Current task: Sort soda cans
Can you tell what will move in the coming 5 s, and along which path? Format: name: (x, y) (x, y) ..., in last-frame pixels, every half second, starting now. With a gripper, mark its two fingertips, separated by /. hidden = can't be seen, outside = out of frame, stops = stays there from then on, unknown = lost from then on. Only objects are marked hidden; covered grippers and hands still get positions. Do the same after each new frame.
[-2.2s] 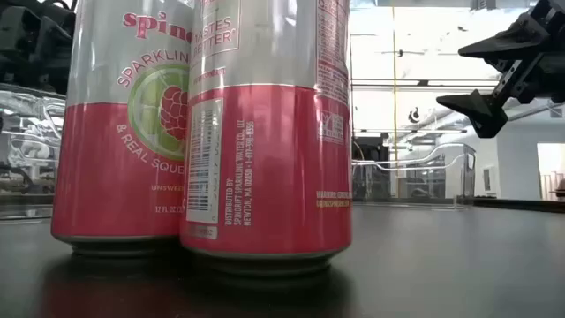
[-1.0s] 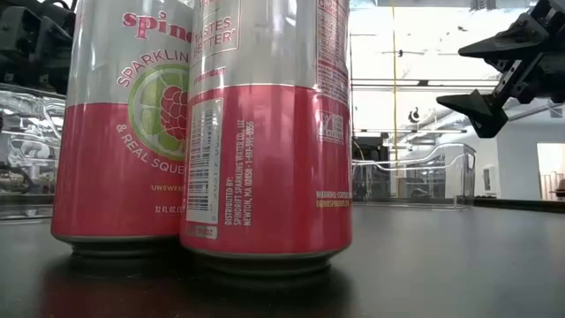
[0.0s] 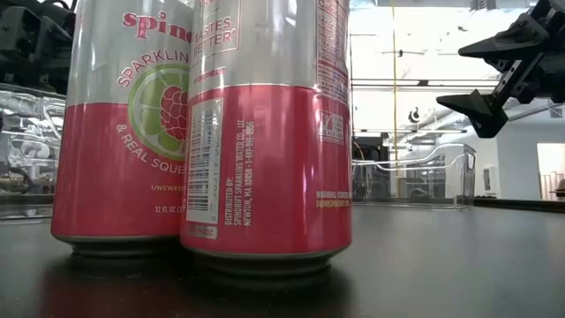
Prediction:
clear plastic bin: (402, 178) (402, 178) (402, 178) (402, 178) (402, 178) (402, 178) (403, 178) (403, 178) (403, 178) (398, 176) (410, 167)
robot's right gripper: (458, 55)/(437, 101) (456, 56)/(436, 101) (449, 34)/(431, 77) (398, 60)/(409, 77) (414, 120)/(432, 126) (425, 161)/(438, 162) (429, 173)/(435, 173) (426, 163)/(431, 162) (429, 180)/(434, 179) (434, 171)/(434, 171) (453, 164)/(453, 164)

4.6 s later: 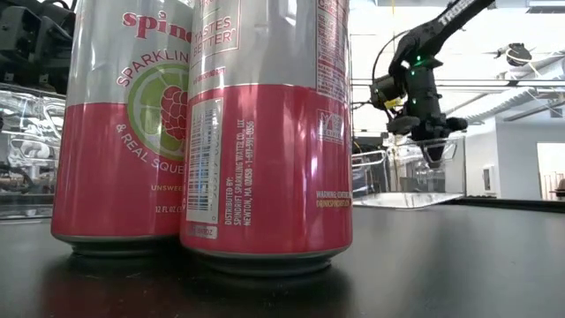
clear plastic bin: (397, 175) (413, 165) (425, 165) (434, 164) (438, 164) stops
robot's right gripper: (436, 167)/(436, 167) (456, 163)/(456, 163) (479, 167)/(479, 167) (494, 167)/(494, 167) (490, 167)/(491, 167) (491, 167)/(492, 167) (490, 166)/(504, 167) (456, 109)/(472, 114) (436, 93)/(442, 98) (419, 73)/(423, 81) (400, 51)/(408, 64)

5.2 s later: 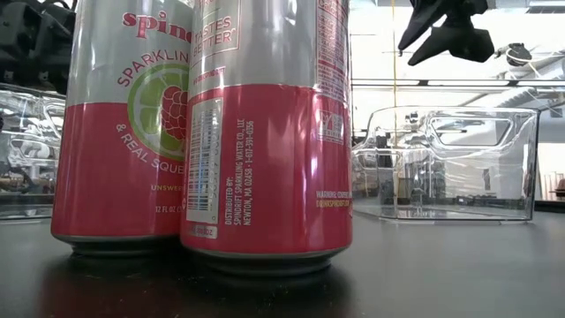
robot's left gripper: (146, 79)/(115, 45) (144, 89)/(122, 38) (149, 65)/(137, 17) (158, 68)/(160, 35) (160, 97)/(181, 79) (160, 132)/(186, 123) (151, 159)/(179, 156) (158, 169)/(174, 167) (163, 168)/(164, 167) (179, 147)/(180, 147) (211, 139)/(211, 139)
robot's right gripper: (399, 51)/(408, 64) (395, 56)/(404, 69) (394, 67)/(403, 78) stops

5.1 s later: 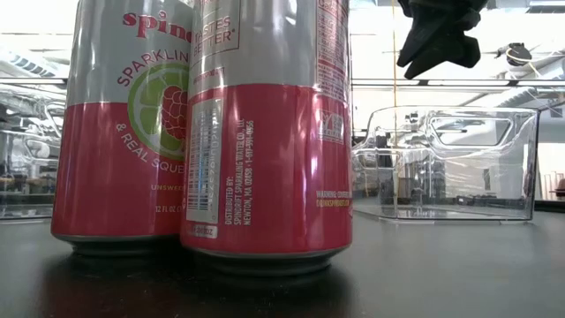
robot's left gripper: (218, 137)/(219, 137) (245, 128)/(246, 128) (279, 132)/(279, 132) (310, 144)/(311, 143) (317, 152)/(325, 150) (323, 151)/(331, 148) (323, 152)/(344, 144) (279, 89)/(295, 82) (173, 74)/(186, 73) (103, 117)/(115, 115) (87, 169)/(95, 169)
robot's right gripper: (398, 67)/(405, 78) (410, 75)/(416, 85) (434, 88)/(439, 95) (441, 85)/(445, 92) (441, 85)/(445, 92) (441, 85)/(445, 92) (441, 85)/(445, 92) (438, 84)/(444, 91) (420, 75)/(428, 85) (411, 73)/(419, 83) (405, 69)/(414, 79)

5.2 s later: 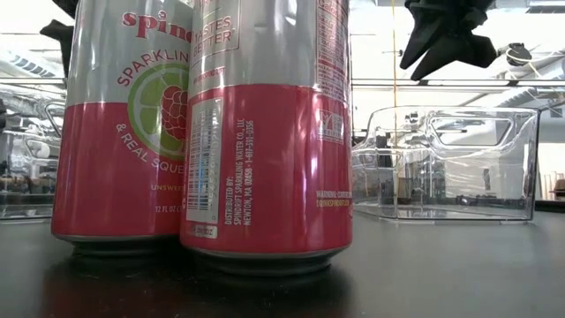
clear plastic bin: (40, 157) (80, 160) (115, 163) (127, 163) stops
robot's left gripper: (100, 177)/(103, 179) (153, 175)/(154, 175) (187, 175)/(187, 175) (220, 170)/(220, 170) (214, 163)/(214, 163) (184, 176)/(184, 176) (176, 188)/(176, 188) (206, 186)/(206, 186) (229, 173)/(229, 173) (229, 170)/(229, 169) (218, 159)/(218, 159)
robot's right gripper: (401, 70)/(411, 80) (395, 67)/(405, 78) (388, 67)/(400, 78) (390, 118)/(395, 122) (387, 154)/(387, 154) (392, 169)/(392, 169) (406, 214)/(406, 214) (374, 212)/(374, 212) (350, 192)/(350, 192) (351, 191)/(351, 191) (361, 165)/(361, 165)

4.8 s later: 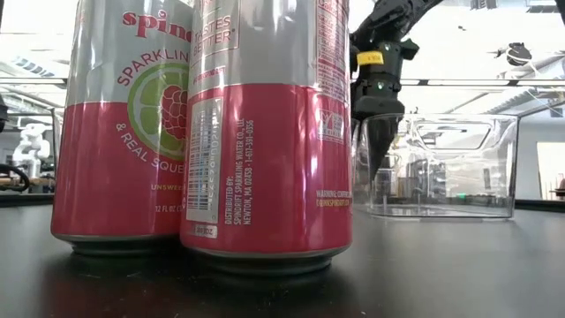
robot's left gripper: (221, 171)/(221, 171) (192, 134)/(192, 133) (169, 73)/(169, 73) (160, 14)/(160, 14) (153, 8)/(153, 7) outside outside (92, 13)/(91, 12) (98, 15)/(98, 14) (128, 45)/(127, 44) (117, 47)/(116, 46)
robot's right gripper: (363, 184)/(363, 184) (382, 133)/(382, 133) (403, 41)/(403, 41) (421, 47)/(421, 47) (440, 29)/(440, 29) (449, 22)/(449, 22) (450, 18)/(450, 18) (450, 38)/(450, 38) (463, 53)/(463, 53) (466, 53)/(466, 53) (470, 53)/(470, 53)

